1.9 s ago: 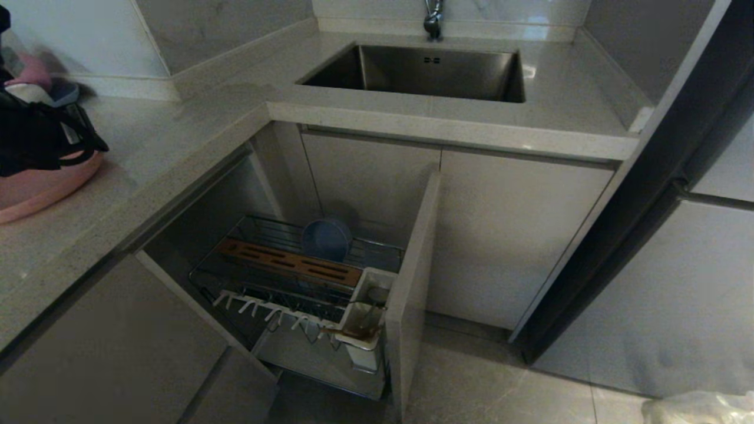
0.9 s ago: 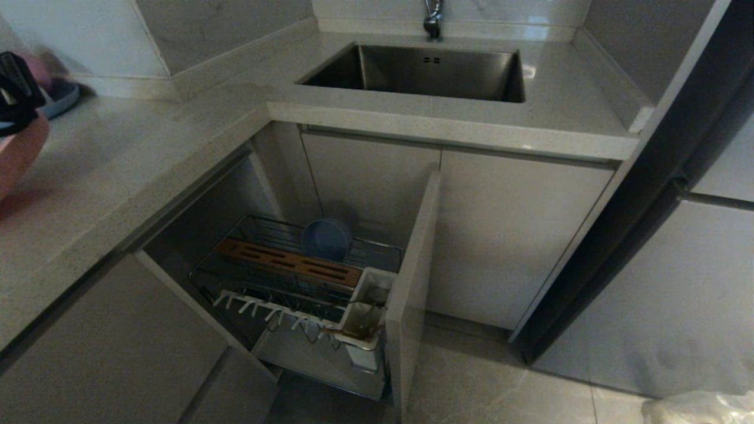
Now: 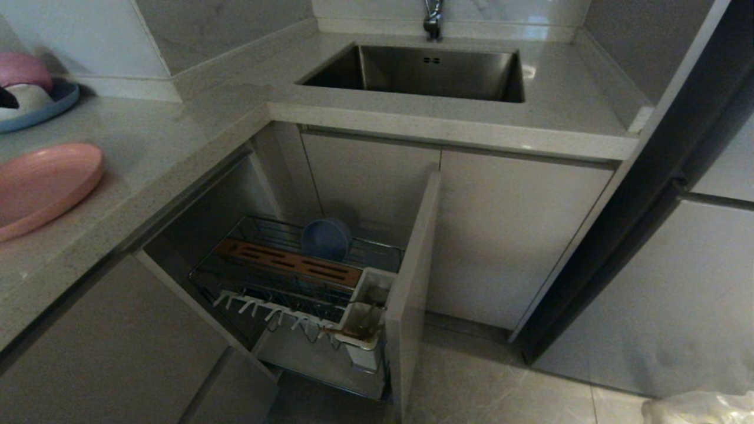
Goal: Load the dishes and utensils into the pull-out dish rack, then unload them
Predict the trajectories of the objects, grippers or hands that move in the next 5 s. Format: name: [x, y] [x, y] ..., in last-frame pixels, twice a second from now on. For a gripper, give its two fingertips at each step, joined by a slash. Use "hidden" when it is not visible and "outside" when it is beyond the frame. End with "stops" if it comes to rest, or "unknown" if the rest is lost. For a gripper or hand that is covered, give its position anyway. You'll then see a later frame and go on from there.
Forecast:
pink plate: [22, 194] [22, 194] [22, 194] [22, 194] [21, 194] [14, 196] [4, 198] hidden hidden hidden [157, 68]
robot's left gripper: outside/[4, 100] [8, 149]/[83, 135] [19, 167]/[104, 153] [15, 173]/[105, 156] [18, 182]/[109, 164] [44, 176]/[86, 168] [60, 169]/[61, 168] [36, 145]/[37, 145] outside outside outside

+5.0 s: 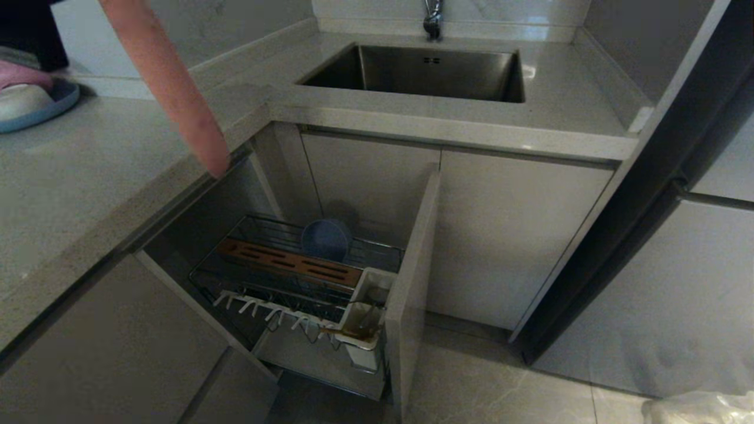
pink plate: [157, 68] [206, 158] [254, 203] [285, 242] [283, 263] [283, 266] [285, 258] [286, 258] [286, 263] [291, 252] [291, 255]
robot's left gripper: outside [165, 84]/[164, 82] [231, 136]/[231, 135] [260, 184]/[260, 183] [259, 206]/[259, 205] [261, 212]/[261, 211] [260, 205]/[260, 204] [263, 206]/[264, 205] [270, 212]/[270, 211] [267, 195]/[267, 194] [269, 201]/[269, 200]

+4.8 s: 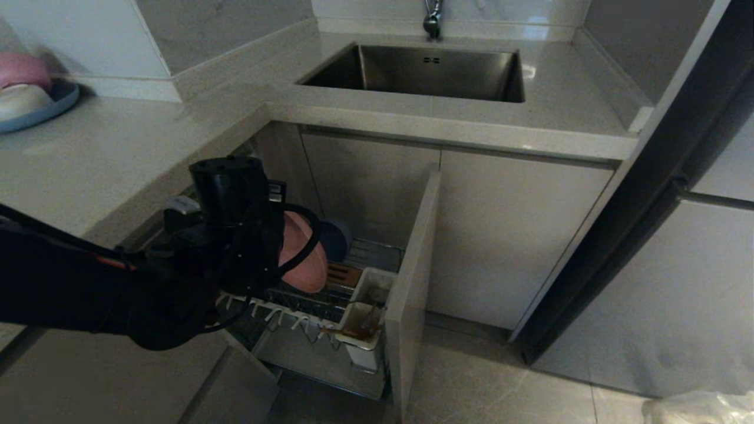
pink plate: [292, 249] [289, 264] [286, 270] [291, 246] [291, 249] [291, 259] [292, 263] [293, 258] [294, 256] [295, 260] [297, 264]
robot's left gripper: [267, 196]/[268, 195] [272, 209]/[272, 208] [276, 217]/[276, 216] [264, 191]/[264, 190] [260, 196]/[260, 195] [264, 207]/[264, 206] [266, 213]/[266, 212] [265, 205]/[265, 204] [263, 203]/[263, 202] [265, 204]/[265, 203] [270, 214]/[270, 213]

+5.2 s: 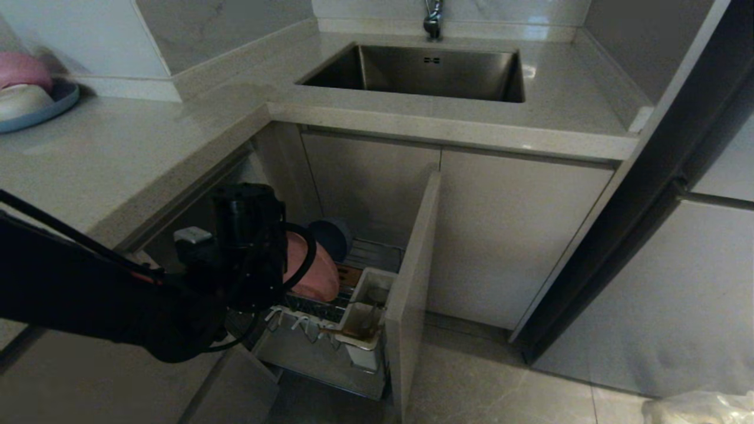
pink plate: [298, 266] [296, 274] [296, 278] stops
robot's left gripper: [271, 217]/[271, 216] [274, 232]/[274, 232] [276, 238]/[276, 237] [279, 244]/[279, 244] [280, 247]/[280, 246] [279, 255]/[282, 237] [276, 263]/[283, 223] [266, 265]/[278, 214] [246, 248]/[255, 199] [192, 201]/[192, 200] outside

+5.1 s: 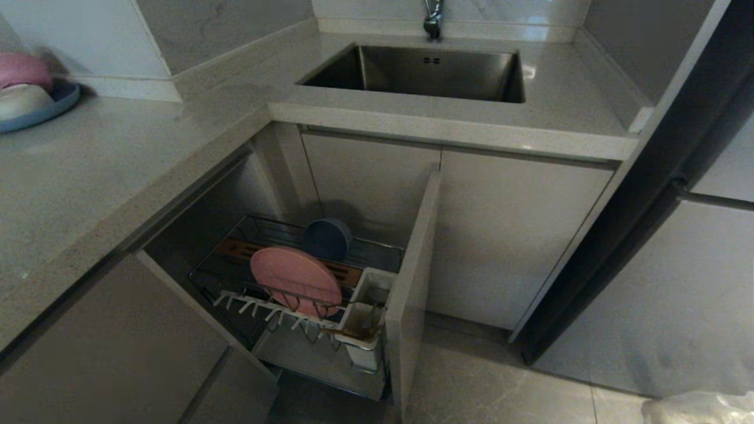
robot's left gripper: outside outside outside outside outside outside outside outside [76, 76]/[77, 74] [206, 215]/[207, 214] [255, 231]/[256, 230]

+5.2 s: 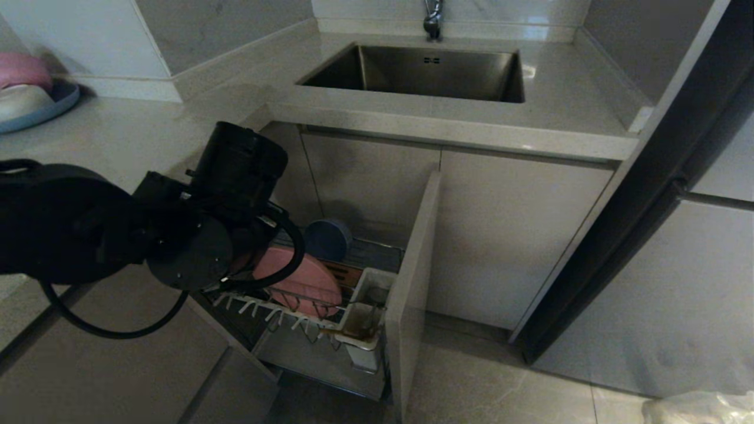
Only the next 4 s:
pink plate: [297, 281] [297, 281] [297, 281] [297, 281] [297, 282] [296, 284] [291, 291] [285, 285] [284, 265]
robot's left gripper: [259, 235]/[259, 234] [249, 260]/[267, 235] [252, 278]/[282, 234] [266, 280]/[298, 233] [267, 284]/[299, 236] [276, 276]/[294, 249] [283, 267]/[286, 262] [274, 261]/[278, 256] [267, 231]/[270, 227]

